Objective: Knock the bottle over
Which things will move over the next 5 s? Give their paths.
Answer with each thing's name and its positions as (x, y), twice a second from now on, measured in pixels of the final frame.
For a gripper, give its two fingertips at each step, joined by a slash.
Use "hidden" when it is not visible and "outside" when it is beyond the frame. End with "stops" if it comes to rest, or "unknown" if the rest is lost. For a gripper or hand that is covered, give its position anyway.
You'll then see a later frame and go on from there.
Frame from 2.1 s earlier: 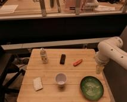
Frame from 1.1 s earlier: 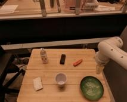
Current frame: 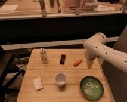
robot's right gripper: (90, 68)/(86, 54) (83, 64)/(78, 51) (77, 61)/(72, 48) (73, 58)/(67, 46) (69, 56)/(63, 45) (67, 54)/(60, 44) (65, 52)/(59, 44) (61, 48)/(60, 46) (59, 47)/(58, 46) (57, 46)/(56, 46) (55, 46)/(54, 46)

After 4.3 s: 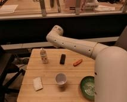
robot's right gripper: (58, 47)/(57, 46) (56, 46)/(55, 46) (53, 46)/(52, 46) (52, 47)/(51, 46) (51, 48)/(50, 48) (50, 49)/(49, 48) (49, 50)/(48, 49) (48, 50)/(47, 49) (47, 50)/(46, 49) (46, 50)/(45, 49) (46, 49)/(45, 49)

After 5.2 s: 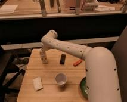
small clear plastic bottle: (43, 56) (43, 57) (43, 57) (43, 57) (43, 57) (43, 57) (42, 57) (42, 58) (42, 58) (42, 59) (41, 59)
robot's right gripper: (46, 49)/(45, 49) (45, 49)/(45, 49) (45, 50)/(44, 49) (45, 50)/(44, 49) (44, 49)/(44, 49) (44, 49)/(43, 49) (44, 50)/(43, 49) (43, 50)/(43, 49) (43, 51)/(42, 50) (42, 51)/(41, 51) (42, 52)/(41, 52)

